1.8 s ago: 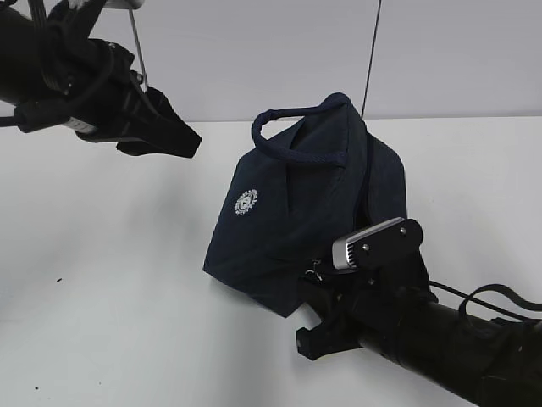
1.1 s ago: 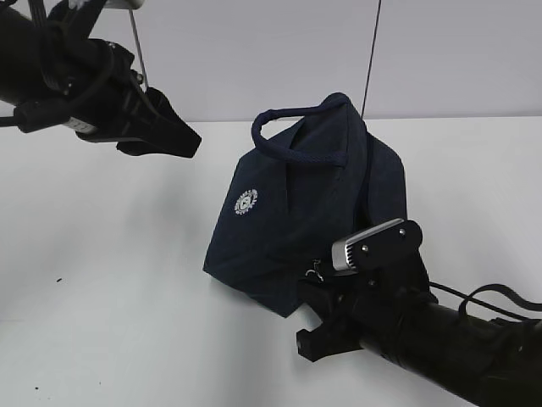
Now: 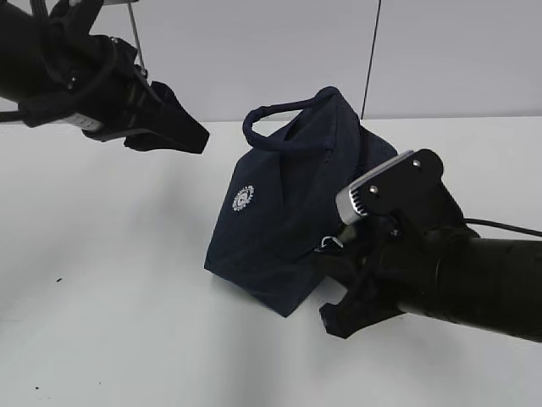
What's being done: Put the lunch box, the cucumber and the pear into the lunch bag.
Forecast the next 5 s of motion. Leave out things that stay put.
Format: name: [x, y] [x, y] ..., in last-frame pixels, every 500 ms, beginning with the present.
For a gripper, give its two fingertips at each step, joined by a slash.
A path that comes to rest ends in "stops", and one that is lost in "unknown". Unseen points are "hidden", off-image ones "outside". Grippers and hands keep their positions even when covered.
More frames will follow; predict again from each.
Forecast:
dark blue lunch bag: [302, 204] [298, 204] [298, 203] [296, 202] [295, 203] [277, 200] [278, 200] [279, 204] stops
robot's left gripper: [191, 136]/[206, 142] [238, 213]/[247, 227] [260, 209]/[272, 230] [285, 229]/[294, 252] [283, 243]/[283, 244] [239, 225]/[239, 226] [237, 232]/[238, 233] [236, 239]/[236, 239] stops
robot's right gripper: [323, 266]/[324, 266] [318, 244]/[318, 244] [319, 242]/[320, 242] [316, 229]/[316, 229] [314, 222]/[315, 222] [298, 172]/[299, 172] [298, 149]/[298, 148] [329, 132]/[330, 132] [331, 137]/[332, 136] [300, 188]/[334, 182] [335, 153]/[361, 160]

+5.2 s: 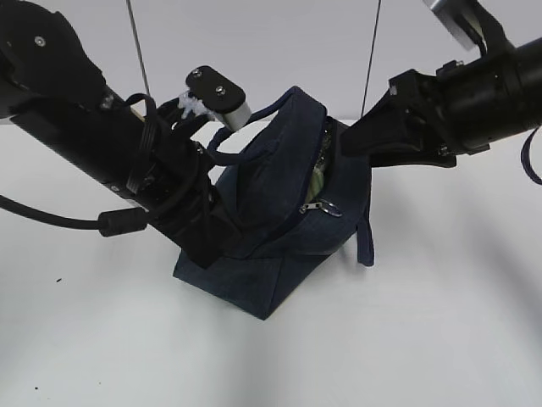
robot's right gripper: [337, 149]/[360, 159] [320, 172]/[339, 177] [312, 195]/[331, 201] [305, 195]/[323, 203] [312, 191]/[331, 197] [307, 204]/[325, 210] [310, 202]/[328, 207] [306, 197]/[324, 200] [294, 218]/[308, 224] [307, 241]/[321, 244] [359, 199]/[370, 195]

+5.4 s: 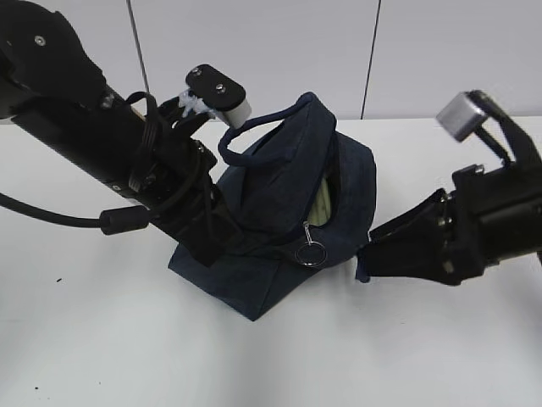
robot's right gripper: [358, 267]/[368, 250] [327, 275]/[340, 252] [325, 266]/[337, 242] [331, 289]/[343, 264] [324, 292]/[337, 271] [306, 280]/[319, 260] [292, 281]/[304, 262] [293, 292]/[303, 277] [283, 268]/[294, 255] [293, 259]/[294, 258] [310, 225]/[311, 225]

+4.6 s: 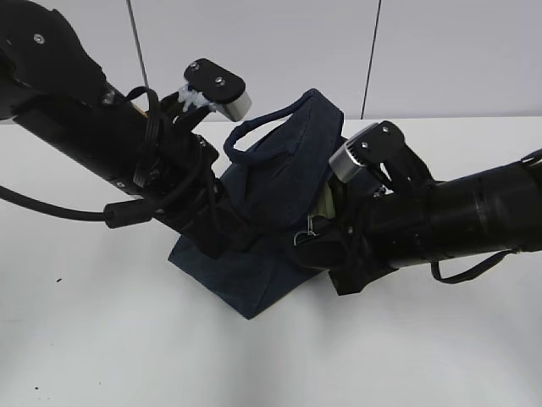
dark blue lunch bag: [280, 208] [279, 206] [277, 205] [272, 206] [271, 204] [269, 203] [267, 202] [266, 201] [268, 201] stops
robot's left gripper: [245, 230]/[246, 232] [243, 233]/[243, 233] [243, 234]/[243, 234] [228, 227]/[228, 228] [226, 230]/[227, 230] [225, 230]/[225, 231] [223, 233]/[223, 233] [222, 232]/[223, 233] [219, 218]/[225, 225] [227, 181]/[244, 197] [250, 164]/[263, 175]
robot's right gripper: [297, 257]/[297, 257] [310, 218]/[311, 217] [312, 200]/[312, 200] [329, 202]/[329, 202] [323, 183]/[324, 183] [312, 156]/[313, 155] [326, 144]/[326, 143] [319, 128]/[320, 128] [315, 131]/[316, 131] stops

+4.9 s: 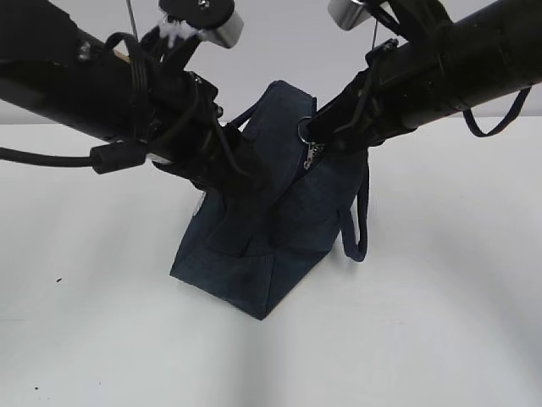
dark blue lunch bag: [271, 202] [271, 203] [265, 208] [239, 208] [214, 208] [203, 213] [204, 221] stops
robot's left gripper: [250, 162]/[266, 176] [257, 180]/[258, 180] [245, 194]/[245, 194] [199, 203]/[199, 203] [138, 166]/[138, 166] [127, 142]/[135, 149] [7, 100]/[33, 115] outside stops
robot's right gripper: [313, 132]/[313, 132] [312, 133]/[312, 133] [317, 112]/[317, 112] [312, 95]/[313, 94] [319, 150]/[319, 150] [308, 119]/[335, 113] [338, 101]/[370, 94] [412, 181]/[448, 174] outside outside outside

